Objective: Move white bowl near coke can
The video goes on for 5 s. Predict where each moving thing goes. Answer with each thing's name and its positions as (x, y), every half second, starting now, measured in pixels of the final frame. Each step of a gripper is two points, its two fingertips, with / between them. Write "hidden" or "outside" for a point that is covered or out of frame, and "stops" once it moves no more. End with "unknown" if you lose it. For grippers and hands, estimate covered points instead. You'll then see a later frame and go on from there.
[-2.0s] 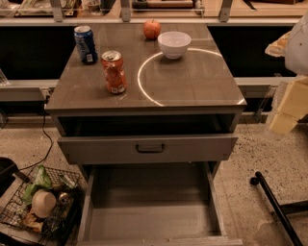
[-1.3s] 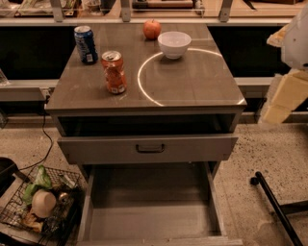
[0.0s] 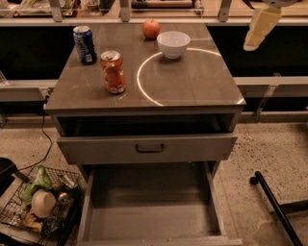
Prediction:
robot gripper: (248, 49)/(260, 0) (235, 56)/(246, 0) (222, 64)/(232, 0) (207, 66)/(215, 4) (200, 66)/(207, 8) (194, 65)/(199, 9) (188, 64)/(192, 10) (185, 65)/(185, 12) (183, 67)/(180, 15) (180, 61)/(179, 25) (177, 55)/(178, 34)

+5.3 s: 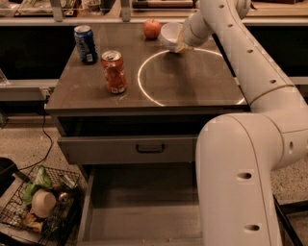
white bowl: (175, 37) (174, 37) (179, 33) (185, 26) (186, 19) (182, 12) (172, 18) (163, 41) (157, 60) (155, 71) (154, 77)
robot gripper: (175, 51)/(177, 41) (174, 51)/(176, 40) (180, 47)/(181, 36) (187, 41)/(188, 30) (189, 34)/(190, 22) (186, 28)/(186, 15) (177, 36)/(177, 22) (168, 58)/(169, 44) (164, 74)/(164, 60) (163, 83)/(162, 69) (162, 88)/(161, 74)

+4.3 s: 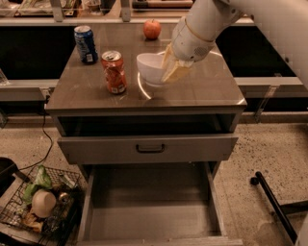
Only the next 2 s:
white bowl: (155, 69) (154, 75) (154, 78) stops
robot gripper: (163, 81)/(162, 67) (162, 86)/(161, 72) (162, 90)/(160, 76) (162, 92)/(160, 78) (161, 93)/(160, 79)

